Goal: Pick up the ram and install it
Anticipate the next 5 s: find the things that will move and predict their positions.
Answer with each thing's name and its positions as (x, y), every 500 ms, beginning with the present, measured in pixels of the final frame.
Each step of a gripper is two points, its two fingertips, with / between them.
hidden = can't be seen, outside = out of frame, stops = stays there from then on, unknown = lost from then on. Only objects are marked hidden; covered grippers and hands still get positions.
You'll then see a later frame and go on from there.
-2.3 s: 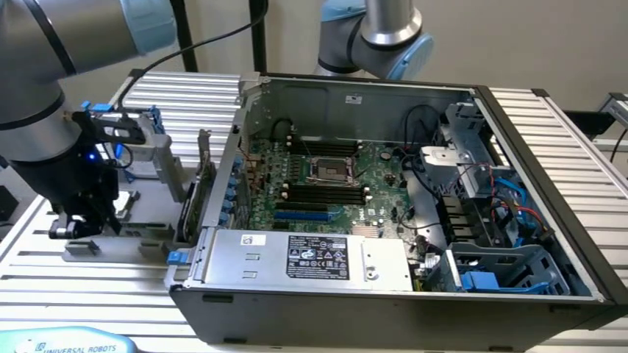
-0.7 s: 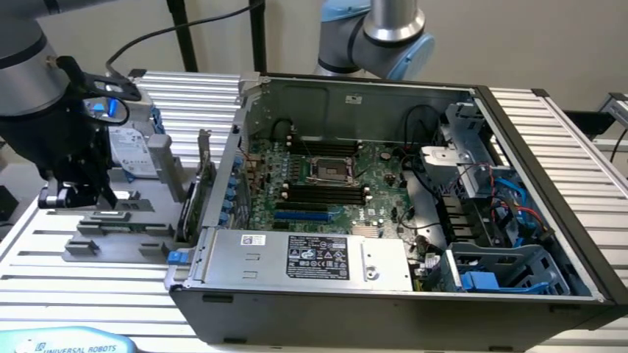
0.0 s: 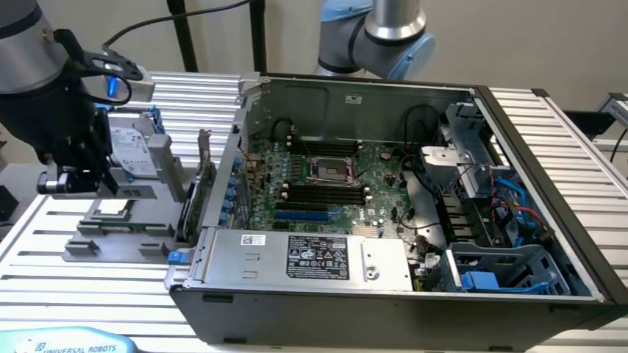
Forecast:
green RAM stick: (101, 192) (108, 183) (117, 175) (130, 168) (145, 162) (162, 159) (179, 156) (196, 153) (213, 150) (231, 150) (250, 151)
gripper: (109, 191)/(109, 194) (114, 182)/(113, 184) (126, 174)/(125, 176) (140, 167)/(139, 169) (155, 159)/(155, 162) (172, 153)/(172, 155) (189, 149)/(189, 151) (207, 148)/(207, 150) (225, 148)/(225, 151) (243, 149)/(243, 151) (261, 150)/(261, 153)

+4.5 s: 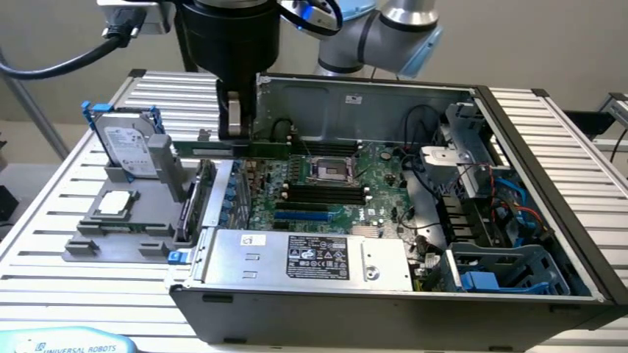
green RAM stick: (231, 150) (250, 151) (270, 153) (288, 155) (304, 154) (316, 151) (320, 147) (322, 143) (323, 140) stops
gripper: (243, 149)/(243, 151) (261, 150)/(261, 153) (279, 152)/(280, 154) (299, 153)/(299, 156) (317, 155)/(317, 157) (327, 151)/(327, 153) (327, 143)/(327, 145) (328, 139)/(329, 141) (331, 140)/(332, 142) stops

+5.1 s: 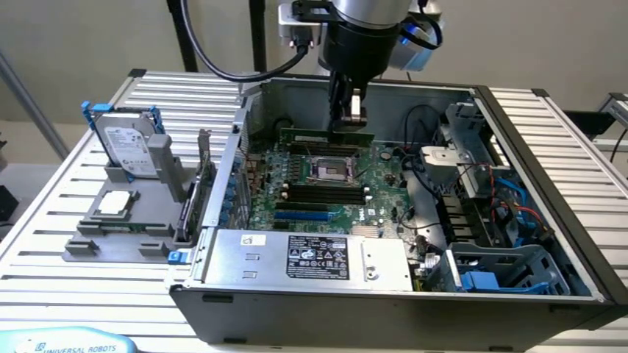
gripper: (334, 137)/(334, 139) (334, 136)/(334, 138) (335, 136)/(336, 137) (337, 136)/(337, 138) (337, 137)/(338, 139) (337, 137)/(338, 139) (337, 137)/(338, 139) (337, 137)/(338, 139) (337, 141)/(337, 143) (336, 145)/(337, 147) (336, 150)/(336, 152)

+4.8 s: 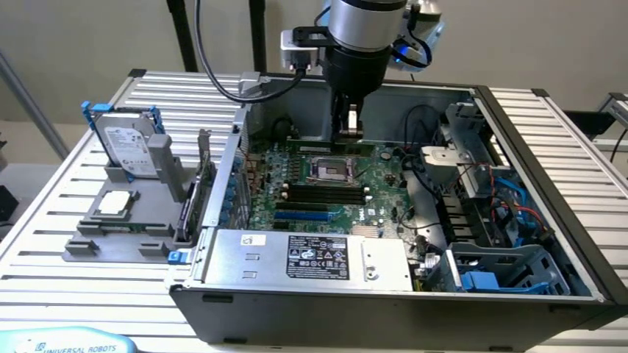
green RAM stick: (331, 148) (330, 153) (329, 158) (329, 162) (328, 166) (328, 171) (329, 175) (329, 179) (330, 183) (329, 187) (328, 188)
gripper: (336, 148)/(336, 150) (335, 153)/(336, 155) (335, 157)/(335, 159) (334, 161)/(334, 163) (334, 166)/(334, 168) (334, 170)/(334, 172) (335, 174)/(335, 176) (336, 177)/(336, 179) (335, 181)/(336, 183) (335, 185)/(335, 187) (334, 187)/(335, 189)

